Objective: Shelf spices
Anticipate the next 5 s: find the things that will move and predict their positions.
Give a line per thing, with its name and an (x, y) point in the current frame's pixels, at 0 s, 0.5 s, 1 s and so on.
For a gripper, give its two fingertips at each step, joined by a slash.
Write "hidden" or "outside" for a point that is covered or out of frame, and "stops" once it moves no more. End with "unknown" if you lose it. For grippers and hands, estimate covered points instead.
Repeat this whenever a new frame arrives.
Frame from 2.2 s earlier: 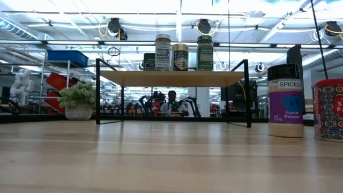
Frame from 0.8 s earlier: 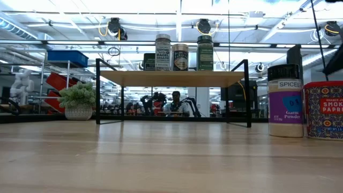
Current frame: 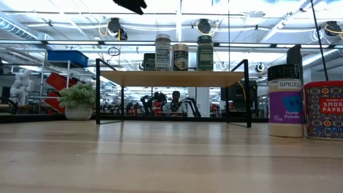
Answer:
green black pepper tin: (152, 64) (152, 64) (152, 64) (152, 64) (152, 64) (152, 64) (152, 64) (151, 64) (145, 57) (130, 33) (109, 1)
robot's left gripper: (143, 15)/(146, 9) (143, 36)/(143, 33) (151, 57)/(150, 56) (151, 57)/(149, 53) (152, 58)/(150, 53) (153, 65)/(151, 62) (152, 65)/(151, 62) (150, 59)/(149, 57) (146, 55)/(145, 53) (131, 27)/(129, 22) outside
robot's right gripper: outside (253, 1)/(255, 2) (246, 8)/(249, 7) stops

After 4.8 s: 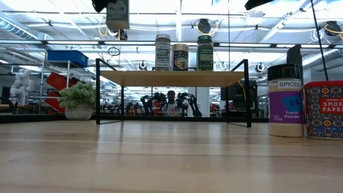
green black pepper tin: (118, 12) (99, 1) (82, 1) (62, 41) (58, 65) (68, 74) (71, 80) (67, 94) (69, 100) (71, 106) (61, 104)
robot's left gripper: (118, 7)/(115, 0) outside outside (69, 39)/(62, 29) (66, 55)/(58, 49) (74, 63)/(69, 60) (76, 68)/(71, 66) (71, 84)/(66, 84) (71, 92)/(67, 94) (70, 94)/(67, 95) (63, 89)/(59, 88)
robot's right gripper: (246, 9)/(249, 8) (246, 9)/(249, 8) (246, 9)/(249, 8) (246, 9)/(249, 8) (246, 9)/(249, 8) (243, 12)/(246, 10) (240, 14)/(245, 12) (241, 27)/(245, 27) stops

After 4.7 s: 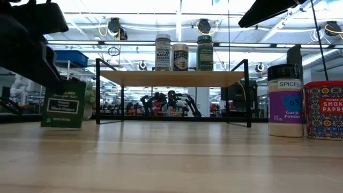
green black pepper tin: (64, 105) (60, 104) (56, 104) stops
robot's left gripper: (66, 91)/(62, 91) (63, 88)/(58, 87) (64, 88)/(58, 85) (65, 88)/(58, 85) (78, 69)/(72, 65) (102, 32)/(99, 27) (105, 29)/(102, 25) (105, 29)/(101, 25) (107, 31)/(105, 28) stops
robot's right gripper: (240, 26)/(244, 26) (241, 27)/(244, 27) (241, 27)/(244, 27) (241, 27)/(244, 27) (229, 12)/(232, 15) outside outside/(201, 7) (206, 11)/(205, 21) (199, 32)/(198, 40) (206, 42)/(203, 49) (205, 46)/(202, 53)

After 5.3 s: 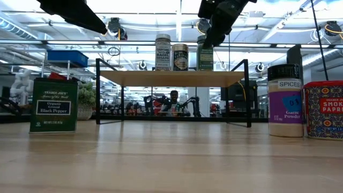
green oregano jar: (205, 54) (204, 54) (194, 36) (182, 14) (168, 5) (155, 20) (151, 31) (151, 29) (150, 30) (149, 29) (147, 25)
robot's left gripper: (107, 32)/(104, 28) (107, 32)/(105, 28) (116, 18)/(117, 13) (125, 6)/outside outside (140, 11)/outside (144, 29)/(153, 13) (148, 36)/(157, 19) (150, 33)/(155, 22) (151, 33)/(154, 23) (148, 27)/(148, 12)
robot's right gripper: (205, 47)/(203, 53) (205, 48)/(204, 52) (201, 36)/(200, 42) (190, 1)/(186, 13) outside (157, 10)/(154, 21) (156, 13)/(153, 23) (156, 12)/(153, 23) (155, 13)/(153, 24) (156, 7)/(152, 21) outside

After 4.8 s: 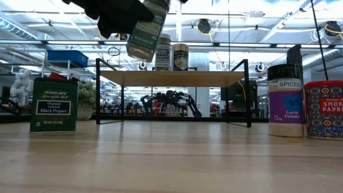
green oregano jar: (148, 29) (145, 18) (148, 7) (162, 2) (165, 2) (165, 2) (165, 2) (164, 2) (164, 2) (164, 2) (165, 4)
robot's left gripper: (150, 30)/(152, 17) (145, 23)/(146, 7) (149, 6)/outside outside outside outside outside outside outside outside (162, 1)/outside
robot's right gripper: outside outside/(205, 4) (206, 3)/(197, 29) outside/(189, 24) outside/(186, 25) outside/(177, 26) outside/(160, 22) (162, 1)/(160, 17) (163, 2)/(161, 17) (163, 3)/(161, 17) (163, 6)/(161, 20)

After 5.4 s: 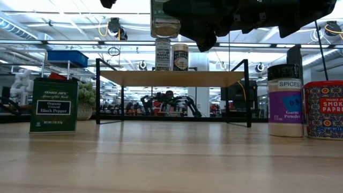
green oregano jar: (166, 7) (166, 9) (166, 11) (165, 13) (165, 15) (165, 17) (164, 18) (162, 20) (154, 24) (135, 42) (117, 61)
robot's left gripper: outside outside (163, 4)/outside (165, 5)/outside (162, 4)/outside (162, 4)/outside (162, 4)/outside (161, 5)/outside (153, 8)/outside (136, 18)/(134, 0) (121, 44)/(120, 34)
robot's right gripper: (164, 11)/(162, 25) (165, 15)/(162, 28) (165, 16)/(163, 29) (165, 23)/(163, 36) (165, 25)/(164, 37) (165, 25)/(164, 37) (165, 25)/(164, 37) (166, 19)/(163, 37) (166, 29)/(165, 45) (177, 29)/(174, 44) (182, 32)/(176, 46)

